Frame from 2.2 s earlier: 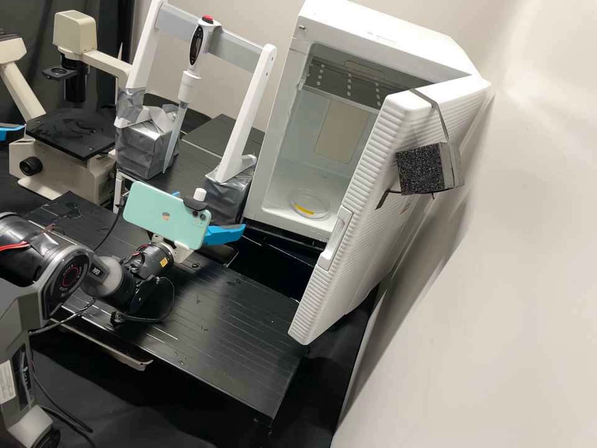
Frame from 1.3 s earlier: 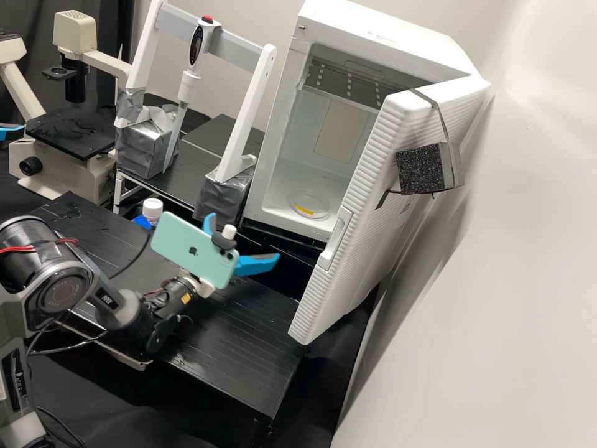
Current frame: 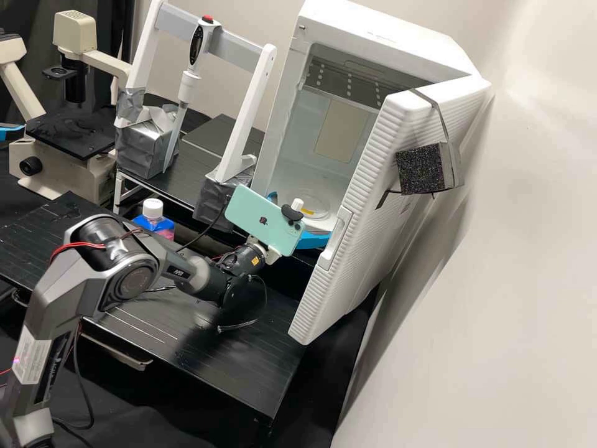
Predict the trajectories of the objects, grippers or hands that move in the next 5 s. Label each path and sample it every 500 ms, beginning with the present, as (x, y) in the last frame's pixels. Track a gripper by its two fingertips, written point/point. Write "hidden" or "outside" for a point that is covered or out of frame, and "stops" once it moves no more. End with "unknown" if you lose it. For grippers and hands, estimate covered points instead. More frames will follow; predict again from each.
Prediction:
robot's right gripper: (333, 236)/(276, 196) (344, 233)/(288, 195) (343, 225)/(286, 190) (336, 220)/(277, 188) (344, 221)/(286, 190) (344, 221)/(286, 190) (336, 213)/(293, 192) (336, 214)/(292, 193) (336, 215)/(293, 194) (349, 214)/(304, 191) (348, 213)/(304, 188)

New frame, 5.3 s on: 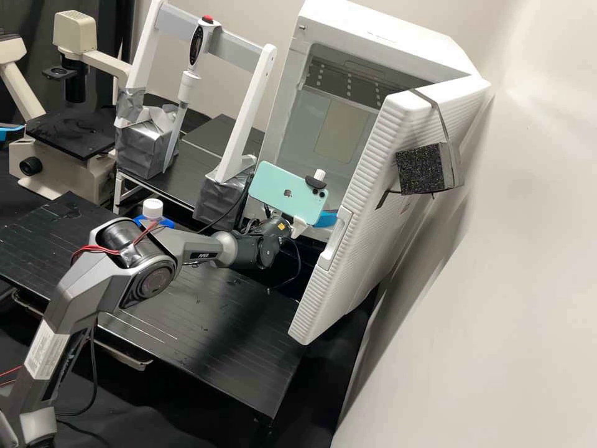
clear petri dish with yellow label: (310, 203) (310, 203) (310, 203) (310, 203) (310, 203) (310, 203) (310, 203) (310, 203) hidden (270, 230) (170, 202)
robot's right gripper: (341, 212)/(297, 187) (351, 216)/(307, 193) (359, 221)/(301, 191) (349, 221)/(292, 189) (340, 214)/(297, 191) (339, 213)/(296, 191) (339, 215)/(296, 192) (342, 215)/(298, 191) (333, 222)/(287, 196) (296, 244)/(248, 212) (199, 210)/(139, 193)

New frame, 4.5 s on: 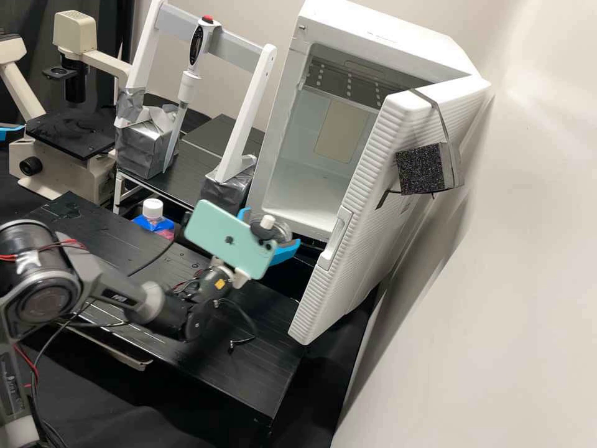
clear petri dish with yellow label: (270, 230) (170, 202) (124, 166) (100, 143) hidden hidden hidden hidden hidden hidden hidden
robot's right gripper: (296, 244)/(248, 212) (199, 210)/(139, 193) (147, 164)/(82, 161) (119, 122)/(54, 122) (106, 109)/(41, 114) (95, 107)/(34, 113) (106, 113)/(49, 111) (102, 119)/(47, 116) (101, 118)/(47, 115) (111, 120)/(39, 116) (110, 122)/(38, 118)

